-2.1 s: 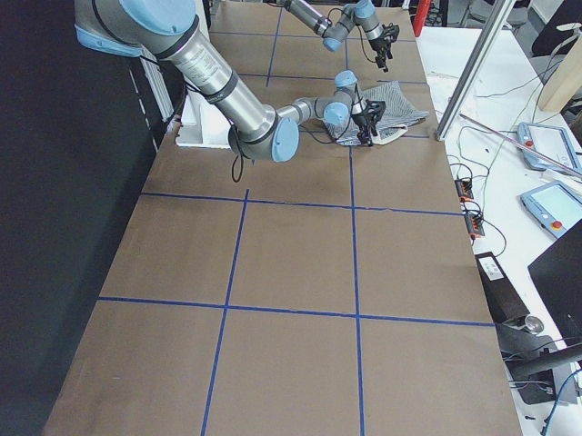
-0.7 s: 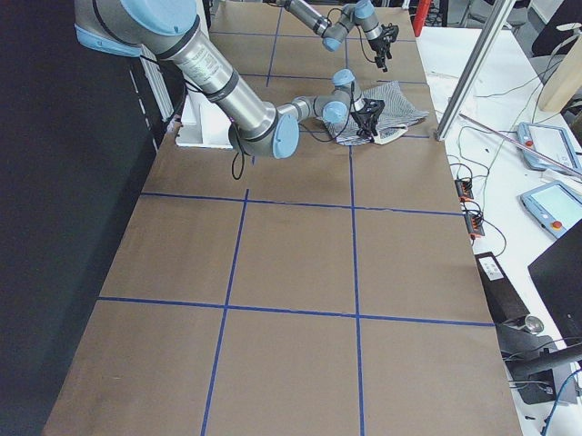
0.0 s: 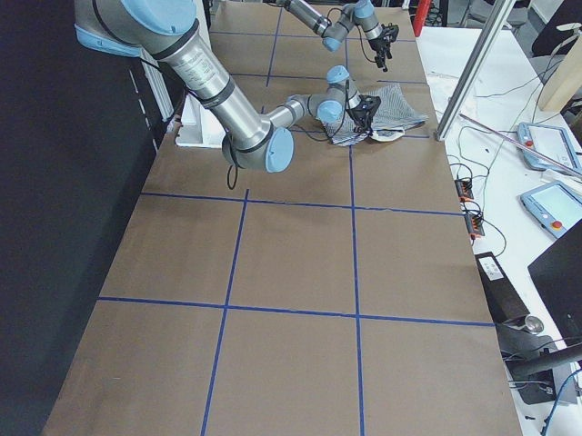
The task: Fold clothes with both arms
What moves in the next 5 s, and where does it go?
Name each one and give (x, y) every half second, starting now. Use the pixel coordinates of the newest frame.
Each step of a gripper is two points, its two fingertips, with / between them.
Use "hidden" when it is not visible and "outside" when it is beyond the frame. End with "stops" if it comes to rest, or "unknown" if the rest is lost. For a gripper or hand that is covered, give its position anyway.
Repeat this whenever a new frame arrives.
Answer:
striped shirt: (377, 117) (368, 130) (359, 134) (352, 138) stops
robot's right gripper: (371, 135)/(371, 135) (351, 149)/(350, 150) (333, 157)/(332, 160) (327, 140)/(325, 155) (311, 136)/(314, 149) (299, 140)/(305, 148) (300, 145)/(303, 147) stops

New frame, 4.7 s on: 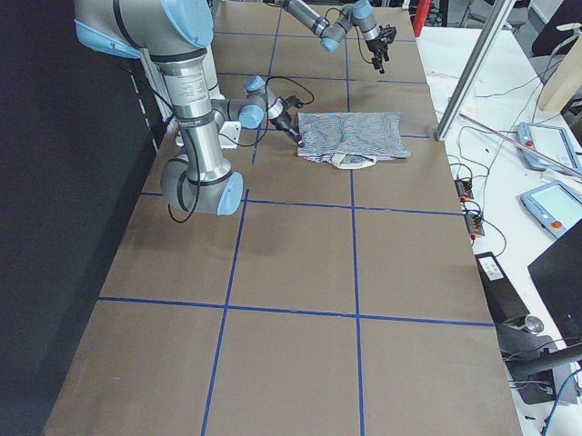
robot's right gripper: (302, 146)/(303, 147) (304, 146)/(304, 146) (306, 154)/(306, 154) (301, 169)/(301, 169) (300, 161)/(303, 166) (312, 139)/(318, 151) (315, 137)/(320, 148) (312, 150)/(315, 156) (309, 157)/(312, 162) (312, 158)/(314, 161) (318, 157)/(320, 160)

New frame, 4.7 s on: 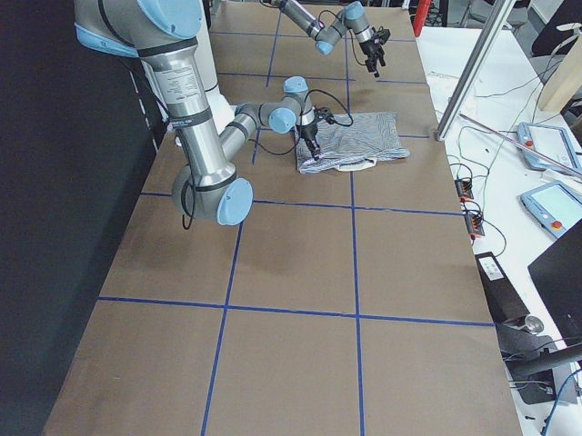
robot's left gripper: (385, 68)/(379, 79) (385, 69)/(379, 79) (385, 69)/(379, 79) (385, 69)/(379, 79) (385, 69)/(379, 79) (384, 69)/(378, 79) (365, 77)/(361, 82) (319, 88)/(319, 91) (293, 108)/(297, 110) (292, 114)/(296, 116) (294, 115)/(298, 116)
robot's right gripper: (315, 158)/(317, 160) (319, 157)/(320, 159) (320, 158)/(320, 158) (319, 161)/(319, 161) (315, 170)/(315, 171) (318, 157)/(322, 168) (324, 151)/(328, 170) (326, 149)/(325, 171) (331, 149)/(327, 171) stops

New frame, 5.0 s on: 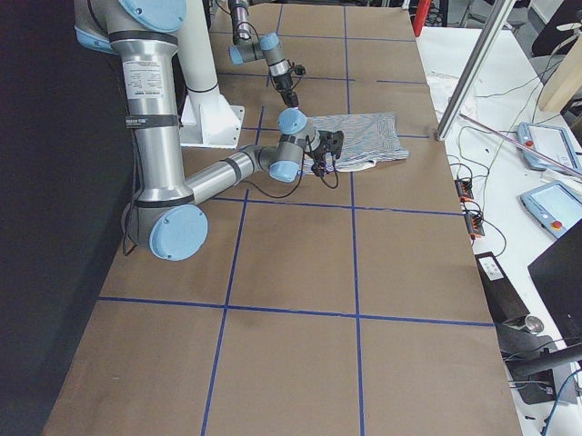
robot's right gripper: (332, 150)/(328, 173) (332, 151)/(328, 173) (332, 152)/(328, 174) (332, 152)/(328, 174) (332, 152)/(328, 174) (332, 152)/(328, 174) (332, 152)/(328, 174) (332, 152)/(328, 174) (336, 147)/(328, 167) (328, 141)/(319, 155) (310, 144)/(301, 156)

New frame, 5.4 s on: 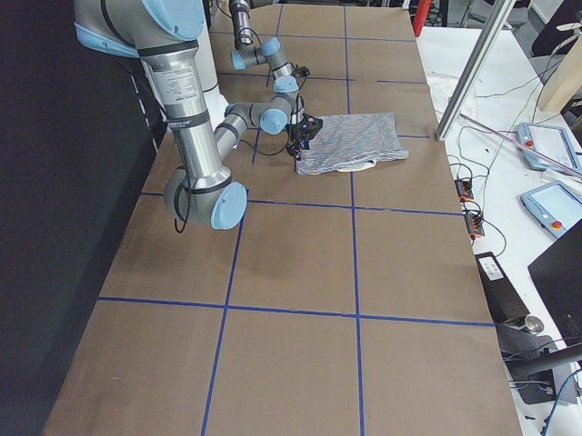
robot's left gripper: (305, 118)/(305, 118) (305, 118)/(305, 118) (305, 118)/(305, 118) (305, 116)/(305, 116) (306, 113)/(306, 113) (306, 113)/(306, 113) (307, 114)/(307, 114) (307, 114)/(307, 114) (307, 114)/(307, 114) (307, 112)/(307, 112) (296, 91)/(296, 91)
robot's right gripper: (307, 150)/(300, 160) (310, 152)/(303, 161) (309, 155)/(303, 164) (308, 156)/(302, 165) (308, 156)/(301, 165) (307, 157)/(301, 165) (308, 157)/(302, 165) (308, 157)/(304, 162) (307, 158)/(306, 159) (306, 146)/(306, 146) (292, 122)/(291, 123)

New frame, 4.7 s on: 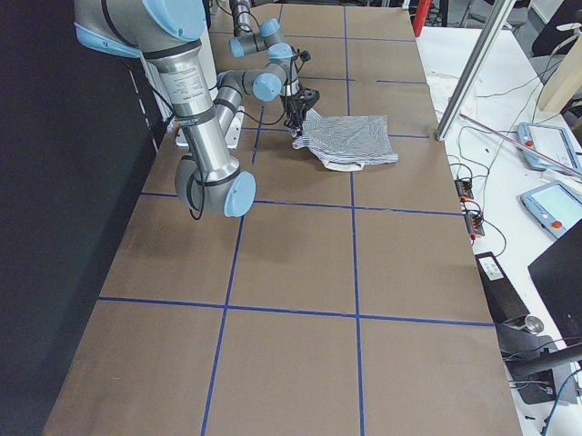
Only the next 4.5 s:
robot's left gripper: (304, 105)/(304, 105) (293, 82)/(293, 82) (318, 80)/(318, 80) (346, 84)/(346, 84) (358, 101)/(358, 101) (360, 111)/(360, 111) (357, 105)/(358, 108) (354, 93)/(352, 100) stops
robot's right gripper: (301, 135)/(301, 135) (288, 120)/(288, 121) (298, 127)/(298, 127) (325, 139)/(325, 139) (345, 149)/(345, 149) (349, 157)/(349, 157) (356, 152)/(353, 157) (358, 129)/(352, 142) (344, 126)/(340, 139) (325, 139)/(322, 153)

